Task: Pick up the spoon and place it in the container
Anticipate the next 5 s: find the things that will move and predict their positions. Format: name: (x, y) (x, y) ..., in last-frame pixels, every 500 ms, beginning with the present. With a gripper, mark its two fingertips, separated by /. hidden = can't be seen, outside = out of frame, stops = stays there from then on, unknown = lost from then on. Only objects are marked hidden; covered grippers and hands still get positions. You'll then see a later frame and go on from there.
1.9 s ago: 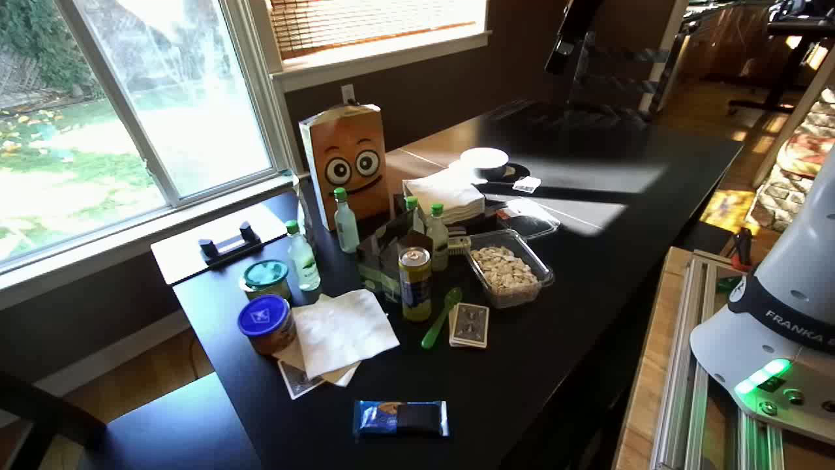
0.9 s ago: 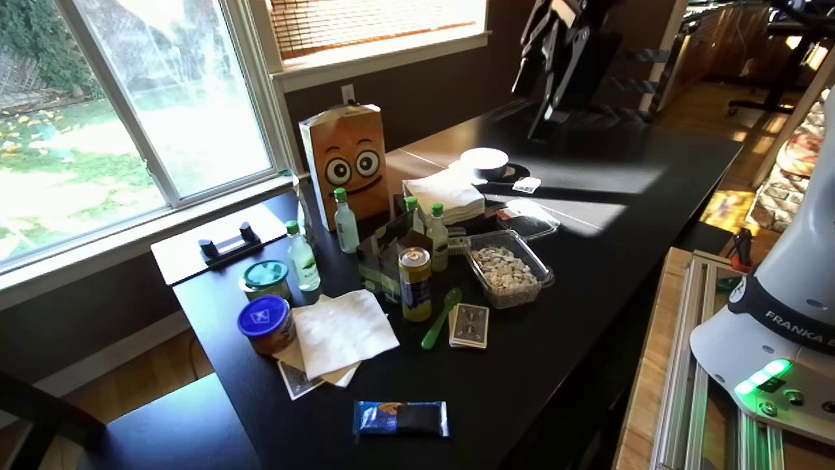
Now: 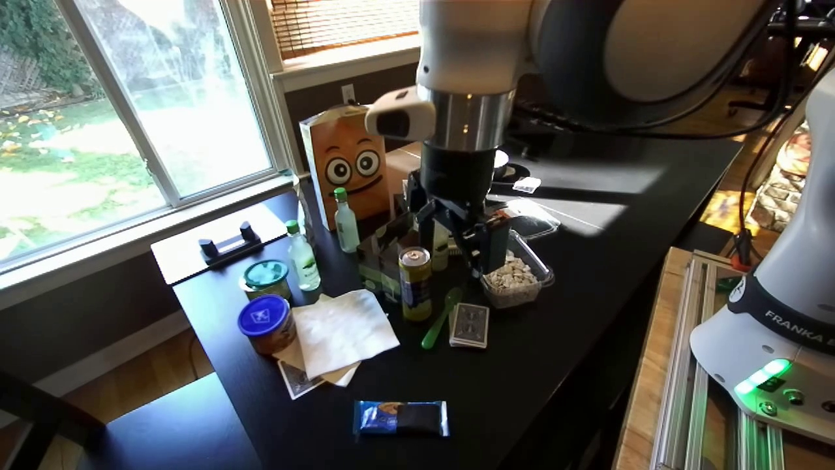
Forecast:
gripper: (426, 243)/(467, 281) (421, 259)/(464, 292) (409, 334)/(469, 359) (388, 318)/(433, 336) (393, 313)/(435, 330) (406, 313)/(444, 329) (416, 329)/(446, 343) (431, 338)/(440, 343) (432, 337)/(440, 341) (417, 339)/(449, 347) (417, 335)/(461, 343)

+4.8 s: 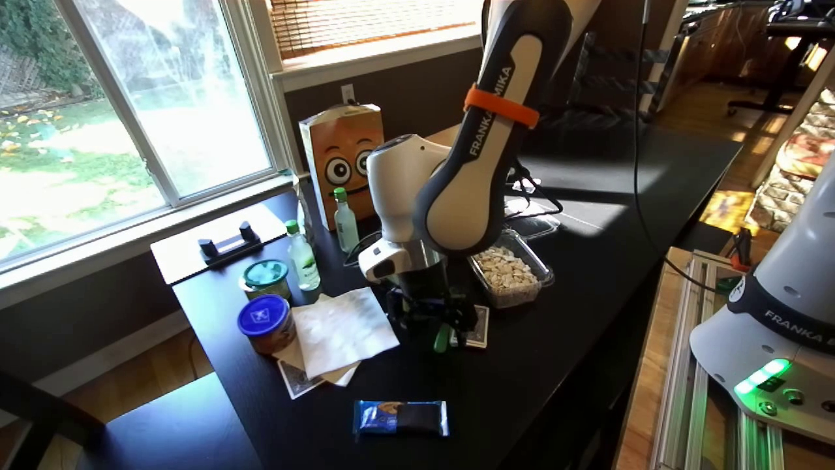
gripper: (416, 337)/(460, 344) (411, 333)/(454, 342) (411, 330)/(451, 341) (411, 331)/(446, 342) (404, 334)/(447, 345) (400, 329)/(444, 342) (414, 316)/(457, 336) (421, 331)/(470, 350) (410, 314)/(453, 337) (418, 327)/(461, 346) (419, 343)/(444, 355)

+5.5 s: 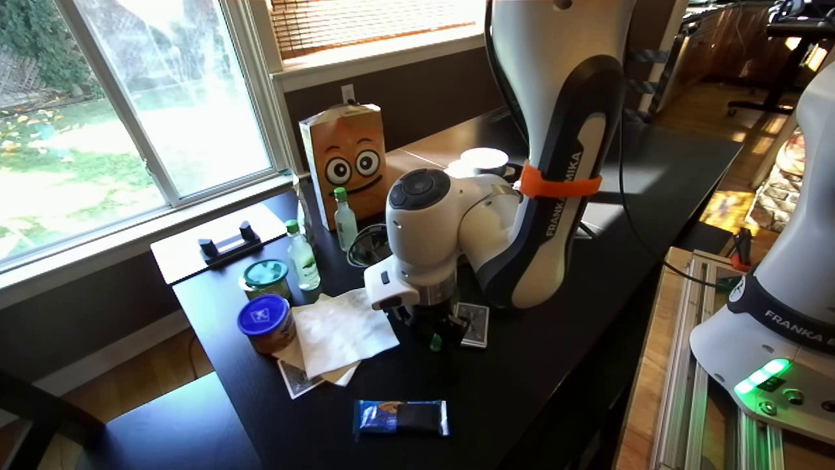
green plastic spoon: (445, 319) (440, 316) (439, 309) (434, 291) (435, 280) (437, 263) (439, 252) (449, 226) (465, 208) (466, 213) (473, 221)
gripper: (416, 332)/(444, 345) (423, 330)/(434, 334) (424, 322)/(434, 327) (419, 307)/(429, 314) (420, 297)/(429, 305) (421, 268)/(429, 277) (420, 256)/(426, 265) (432, 207)/(434, 215) (454, 188)/(452, 194) (458, 199)/(455, 204) (456, 198)/(452, 203)

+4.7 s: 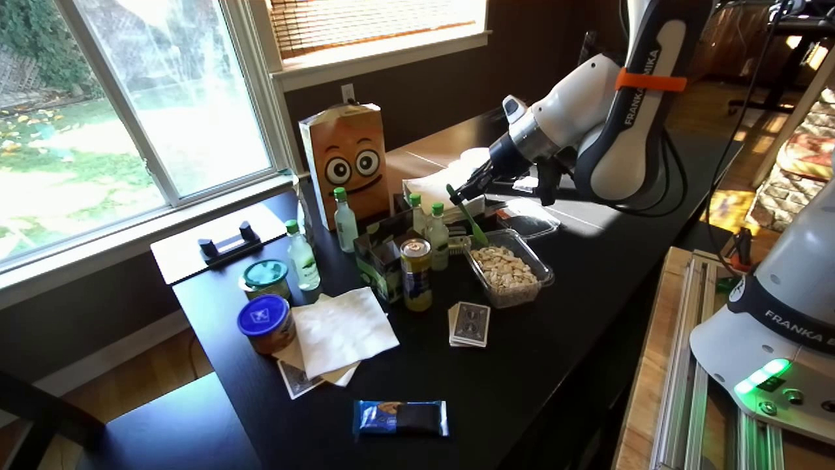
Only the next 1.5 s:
green plastic spoon: (467, 215) (477, 227) (488, 238) (496, 247)
gripper: (456, 198)/(452, 203) (458, 201)/(454, 206) (467, 224)/(463, 228) (481, 235)/(476, 239)

